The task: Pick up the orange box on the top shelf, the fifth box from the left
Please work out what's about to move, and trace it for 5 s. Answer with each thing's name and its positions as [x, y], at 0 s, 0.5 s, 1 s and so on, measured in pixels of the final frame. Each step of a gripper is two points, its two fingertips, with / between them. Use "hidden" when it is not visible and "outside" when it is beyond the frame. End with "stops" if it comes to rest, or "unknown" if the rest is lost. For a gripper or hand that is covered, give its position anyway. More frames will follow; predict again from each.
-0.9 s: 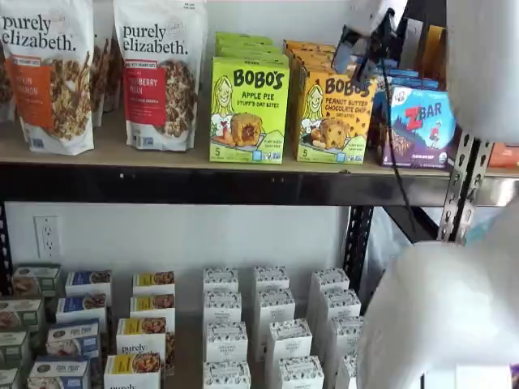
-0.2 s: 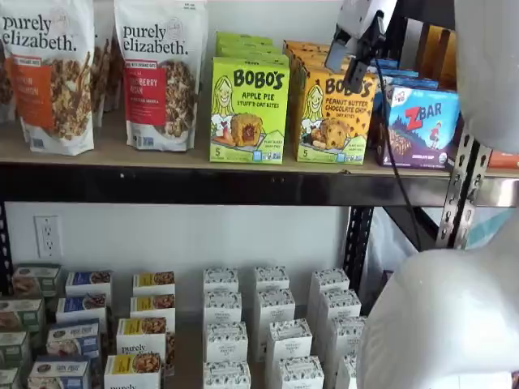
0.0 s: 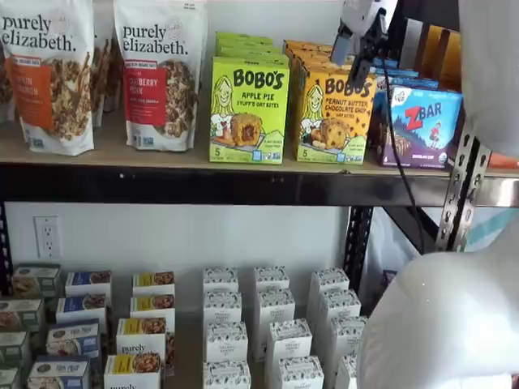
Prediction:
gripper: [355, 86]/[337, 63] [358, 83]/[341, 59] [352, 75]/[336, 53] [349, 85]/[332, 65] [348, 95]/[332, 75] [348, 102]/[333, 82] [347, 105]/[336, 87] [346, 106]/[336, 90] stops

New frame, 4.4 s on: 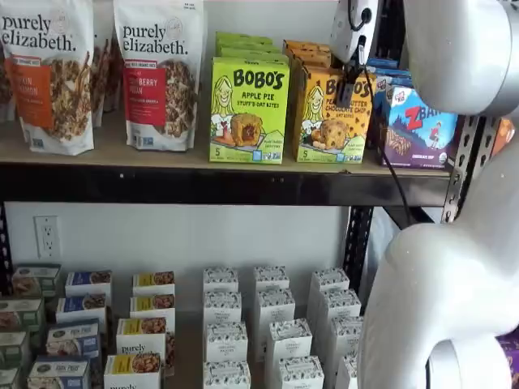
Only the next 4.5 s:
orange Bobo's peanut butter chocolate chip box: [332, 115] [333, 115] [334, 115] [335, 114] [339, 113] [339, 113] [349, 113] [364, 116] [387, 135] [398, 156]
gripper: [343, 106]/[335, 92] [344, 106]/[336, 91] [344, 105]/[337, 91] [345, 105]/[337, 90] [349, 102]/[341, 86] [349, 101]/[341, 86] [359, 102]/[350, 86] [375, 105]/[364, 89] [400, 120]/[387, 102] [413, 139]/[398, 120]

